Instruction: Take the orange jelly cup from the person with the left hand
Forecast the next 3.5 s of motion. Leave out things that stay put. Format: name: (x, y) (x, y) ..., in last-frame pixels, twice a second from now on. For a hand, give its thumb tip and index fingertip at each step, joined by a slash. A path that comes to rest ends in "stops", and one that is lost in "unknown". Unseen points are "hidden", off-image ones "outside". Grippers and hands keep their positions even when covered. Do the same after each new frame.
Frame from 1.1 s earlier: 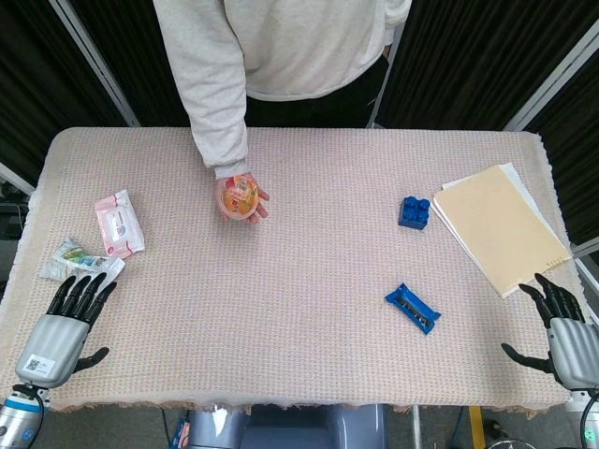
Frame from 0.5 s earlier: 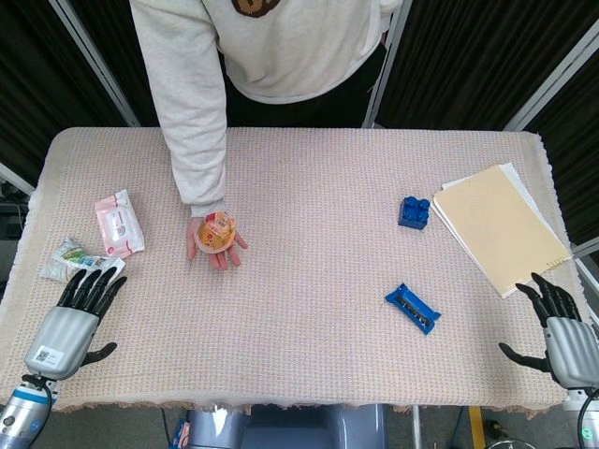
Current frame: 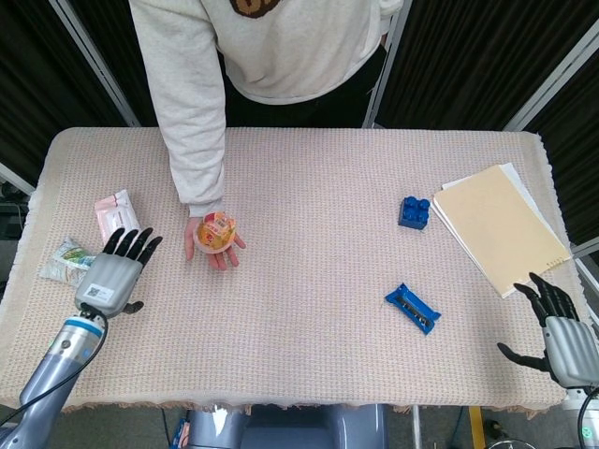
orange jelly cup: (215, 232) (216, 231) (214, 231) (211, 232) (216, 229) (196, 271) (176, 310) (181, 317)
left robot hand: (142, 304)/(161, 238) (197, 273)/(214, 210) (216, 256)/(229, 200) (216, 250)/(224, 208) (219, 251)/(229, 204) (194, 296)/(209, 249) (173, 332)/(191, 290) (173, 334)/(191, 287)
right robot hand: (497, 343)/(514, 283) (500, 344)/(517, 284) (503, 343)/(521, 284) (503, 343)/(522, 284) (504, 343)/(523, 284) stops
person's hand: (188, 260)/(215, 268) (189, 259)/(214, 268) (188, 258)/(212, 268) (187, 259)/(210, 269) (188, 257)/(214, 267) (188, 254)/(216, 264) (186, 251)/(216, 261) (185, 247)/(215, 257)

